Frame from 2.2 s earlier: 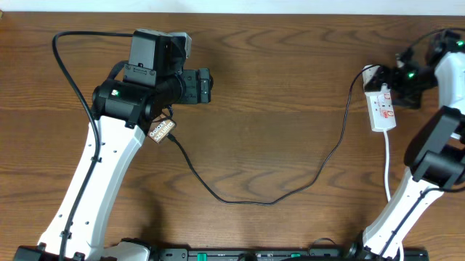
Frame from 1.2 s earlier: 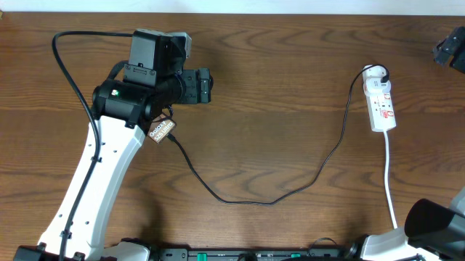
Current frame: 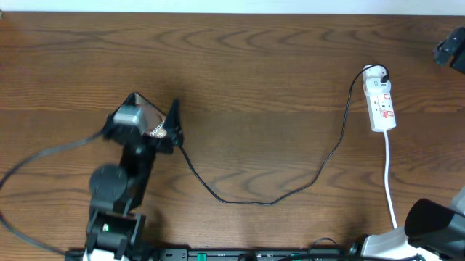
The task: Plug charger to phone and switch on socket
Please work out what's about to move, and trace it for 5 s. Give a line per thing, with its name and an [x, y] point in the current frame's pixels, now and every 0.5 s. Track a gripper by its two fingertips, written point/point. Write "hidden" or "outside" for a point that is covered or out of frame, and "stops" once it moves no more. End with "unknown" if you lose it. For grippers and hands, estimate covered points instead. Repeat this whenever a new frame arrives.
robot's left gripper: [137, 95]/[176, 101] [112, 124]/[156, 132] [117, 138]/[154, 140] [116, 153]/[146, 144] [118, 151]/[152, 146] stops
robot's right gripper: [440, 48]/outside [439, 48]/outside [439, 48]/outside [439, 48]/outside [440, 48]/outside [440, 48]/outside [440, 48]/outside [438, 47]/outside outside [322, 92]/[368, 77] [316, 145]/[356, 134]

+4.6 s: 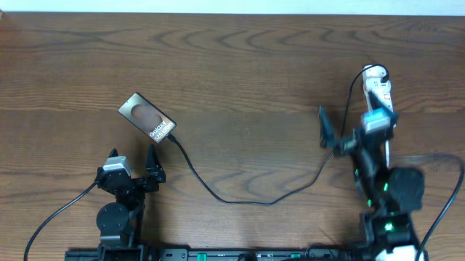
robot's right gripper: [321, 108]/[366, 94] [316, 151]/[354, 140] [328, 151]/[369, 145] [346, 147]/[386, 149] [350, 145]/[390, 151] stops

